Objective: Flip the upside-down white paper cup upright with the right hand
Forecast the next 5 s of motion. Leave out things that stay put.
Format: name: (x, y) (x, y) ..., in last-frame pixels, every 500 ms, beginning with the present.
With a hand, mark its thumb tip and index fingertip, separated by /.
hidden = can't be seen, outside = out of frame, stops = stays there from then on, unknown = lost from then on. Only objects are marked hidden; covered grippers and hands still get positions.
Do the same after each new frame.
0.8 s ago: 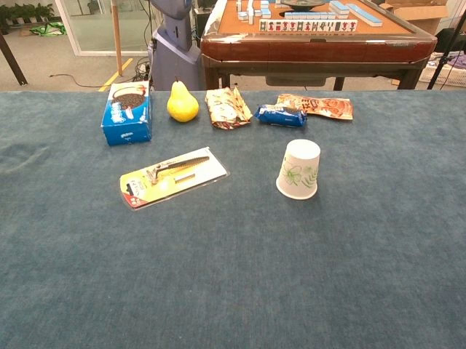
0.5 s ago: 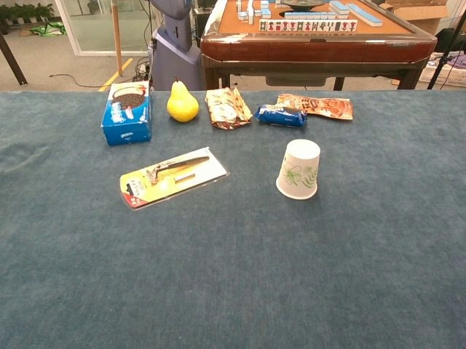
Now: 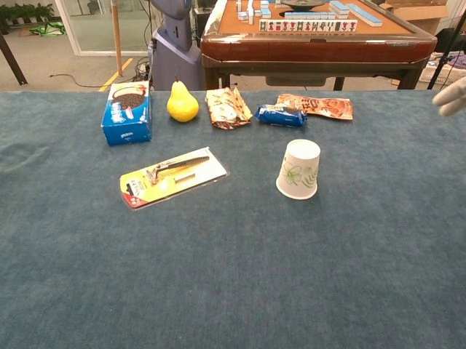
white floral paper cup: (299, 169) (299, 169) (299, 169) (299, 169) (299, 168) (309, 159) (326, 146) (315, 151) (301, 159) stops
white five-fingered robot hand: (465, 149)/(440, 113) (378, 156)/(349, 112) (325, 165)/(299, 123) (311, 172)/(290, 138) (308, 171)/(291, 142) (315, 160)/(298, 134) (331, 149)/(308, 126) (326, 152)/(294, 118) (319, 156)/(285, 105) (331, 169)/(304, 128) (326, 176)/(301, 142)

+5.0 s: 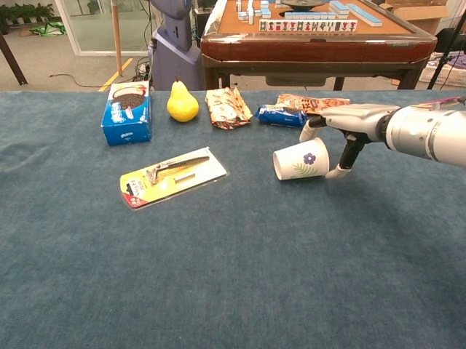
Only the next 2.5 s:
white floral paper cup: (302, 160) (299, 158) (305, 140) (319, 139) (307, 140) (305, 140)
white five-fingered robot hand: (326, 176)/(301, 142) (320, 169)/(303, 140) (328, 141)/(303, 120) (338, 132)/(306, 118) (332, 133)/(278, 108) (344, 113)/(302, 65)

